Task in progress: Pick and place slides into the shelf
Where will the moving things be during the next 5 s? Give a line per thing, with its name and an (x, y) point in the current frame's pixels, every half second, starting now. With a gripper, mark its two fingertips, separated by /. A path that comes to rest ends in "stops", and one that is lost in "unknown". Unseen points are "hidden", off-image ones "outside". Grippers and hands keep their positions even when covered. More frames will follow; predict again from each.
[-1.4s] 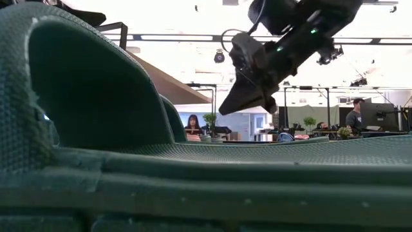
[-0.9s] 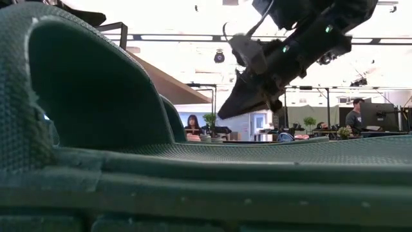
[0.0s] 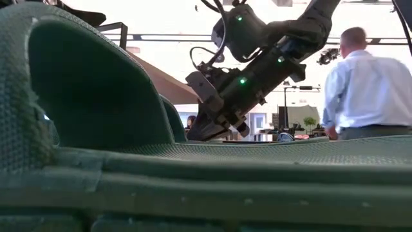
robot's left gripper: (103, 10)/(103, 10) (103, 10)/(103, 10) (103, 10)/(103, 10) (103, 10)/(103, 10) (103, 10)/(103, 10) (103, 11)/(103, 11) (105, 31)/(105, 31) (83, 51)/(83, 51) (77, 80)/(77, 80) stops
robot's right gripper: (185, 146)/(185, 146) (193, 149)/(193, 149) (193, 148)/(193, 148) (200, 128)/(200, 128) (191, 136)/(191, 136) (183, 146)/(183, 146) (183, 147)/(183, 147) (183, 148)/(183, 148) (184, 148)/(184, 148) (182, 149)/(182, 149) (164, 148)/(164, 148)

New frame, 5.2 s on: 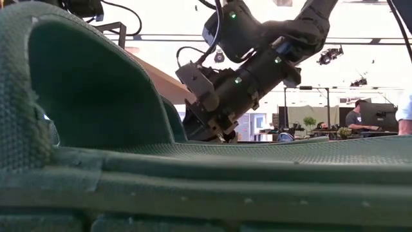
dark green slide: (222, 137) (222, 137) (222, 137) (222, 137) (222, 137) (222, 137) (222, 137) (222, 137) (236, 131) (259, 121) (293, 69)
robot's left gripper: (80, 79)/(80, 79) (79, 79)/(79, 79) (77, 80)/(77, 80) (82, 56)/(82, 56) stops
robot's right gripper: (167, 152)/(167, 152) (171, 155)/(171, 155) (193, 147)/(193, 147) (237, 84)/(237, 84) outside outside (226, 22)/(254, 62) (140, 78)/(155, 109) (137, 90)/(147, 107) (179, 91)/(180, 92) (280, 34)/(280, 34)

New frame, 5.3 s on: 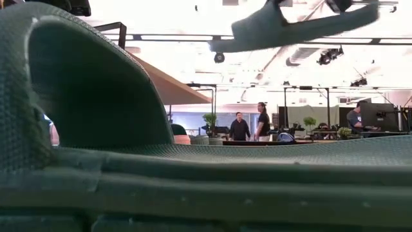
dark green slide: (293, 28) (218, 25) (175, 43) (177, 55) (178, 67) (175, 76) (177, 81) (180, 82) stops
robot's right gripper: (266, 8)/(266, 9) (212, 3)/(212, 3) (174, 24)/(174, 24) (160, 45)/(160, 45) (171, 55)/(171, 55) (178, 64)/(178, 64) (174, 71)/(174, 71) (177, 72)/(177, 72) (177, 73)/(177, 73) (177, 73)/(178, 77) (176, 72)/(178, 77)

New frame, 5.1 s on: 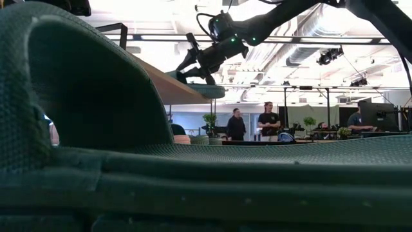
robot's right gripper: (176, 72)/(178, 78) (177, 73)/(179, 78) (181, 67)/(184, 71) (181, 64)/(184, 69) (175, 39)/(178, 43) (158, 76)/(159, 76) (160, 76)/(160, 76) (164, 77)/(164, 77) (156, 72)/(156, 72) (159, 8)/(159, 8) outside

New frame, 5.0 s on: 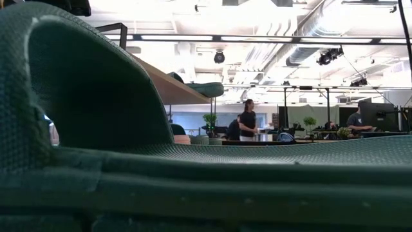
dark green slide: (180, 148) (180, 148) (180, 148) (180, 148) (180, 148) (180, 148) (175, 148) (158, 151) (158, 140) (138, 13) hidden
robot's right gripper: outside outside outside outside outside outside outside/(110, 33) outside/(3, 95) (1, 79)/(10, 85) outside outside

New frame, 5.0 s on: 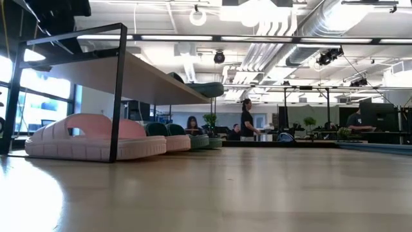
dark green slide: hidden hidden (188, 33) (169, 67) (161, 73) (158, 74) (156, 76) stops
robot's right gripper: outside outside (164, 18)/(164, 18) (144, 55)/(144, 55) (149, 62)/(149, 62) (144, 68)/(144, 68) (145, 70)/(146, 71) (145, 70)/(149, 76) (145, 67)/(151, 76) (161, 65)/(168, 72) (175, 53)/(183, 60)

